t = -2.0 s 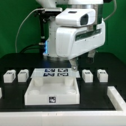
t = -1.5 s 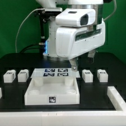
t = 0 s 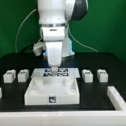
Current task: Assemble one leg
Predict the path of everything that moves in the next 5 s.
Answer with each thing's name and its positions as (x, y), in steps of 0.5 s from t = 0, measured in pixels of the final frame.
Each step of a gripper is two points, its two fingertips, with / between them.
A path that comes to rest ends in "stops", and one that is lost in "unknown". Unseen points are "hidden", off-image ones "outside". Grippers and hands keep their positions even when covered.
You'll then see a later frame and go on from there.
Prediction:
white square tabletop: (53, 91) (53, 91) (53, 91) (60, 92) (71, 95) (82, 97) (85, 99) stops
gripper: (54, 75)/(53, 69) (53, 86)/(52, 78) (52, 84)/(52, 80) (52, 82)/(52, 82) (65, 83)/(65, 82) (81, 88)/(81, 87) (81, 90)/(81, 89) (81, 91)/(81, 88) (81, 94)/(81, 86) (84, 77)/(85, 71) (80, 76)/(88, 70)

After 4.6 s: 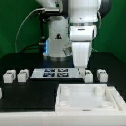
white table leg with tags: (103, 76) (103, 76) (103, 76) (103, 76) (103, 76) (103, 76) (103, 76) (102, 74) (102, 72) (102, 70) (103, 63)
gripper: (83, 75)/(85, 69) (79, 76)/(89, 70) (82, 74)/(99, 71) (97, 72)/(114, 69) (91, 72)/(108, 70) (94, 70)/(111, 69) (100, 74)/(116, 73) (98, 77)/(114, 76) (99, 78)/(107, 77) (99, 72)/(106, 72) (98, 63)/(106, 63)

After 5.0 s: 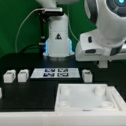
white table leg with tags: (103, 63) (104, 64) (105, 65) (106, 67) (106, 72) (102, 77) (102, 82) (107, 84) (108, 87) (108, 91) (108, 93)
gripper: (98, 63)/(106, 63) (99, 64)/(108, 63) (103, 63)/(113, 61) (100, 66)/(110, 65) (102, 71)/(112, 69) (96, 72)/(107, 71) (97, 77)/(108, 76) (102, 80)/(113, 78) (102, 83)/(113, 81) (103, 87)/(113, 85) (102, 88)/(113, 87)

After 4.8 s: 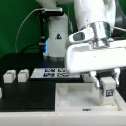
white table leg with tags: (108, 93) (107, 92) (107, 92) (107, 92) (107, 92) (107, 92) (108, 92) (109, 92) (110, 92) stops
gripper: (102, 88)/(113, 87) (101, 89)/(115, 87) (91, 85)/(115, 82) (92, 87)/(115, 84) (94, 86)/(117, 81) (98, 87)/(121, 81) (104, 86)/(115, 83) (104, 85)/(116, 85) (104, 84)/(113, 87) (102, 82)/(117, 89) (98, 86)/(125, 85)

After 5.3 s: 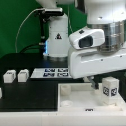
white table leg with tags: (110, 92) (108, 92) (108, 92) (109, 93) (110, 94) (110, 94) (111, 94) (110, 94) (110, 94) stops
gripper: (98, 89)/(122, 83) (103, 88)/(116, 85) (104, 88)/(115, 85) (103, 87)/(114, 89) (103, 87)/(112, 90) (101, 86)/(125, 89) (101, 89)/(125, 85) (106, 89)/(119, 86) (106, 88)/(117, 87) (104, 88)/(116, 90) (105, 87)/(114, 91)

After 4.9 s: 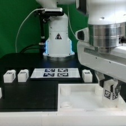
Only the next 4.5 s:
gripper: (105, 87)/(114, 91) (101, 86)/(122, 92) (101, 89)/outside (102, 92)/(123, 87) (106, 91)/(119, 88) (105, 90)/(117, 89) (104, 89)/(115, 92) (104, 88)/(116, 93) (101, 89)/outside (99, 92)/(122, 87)

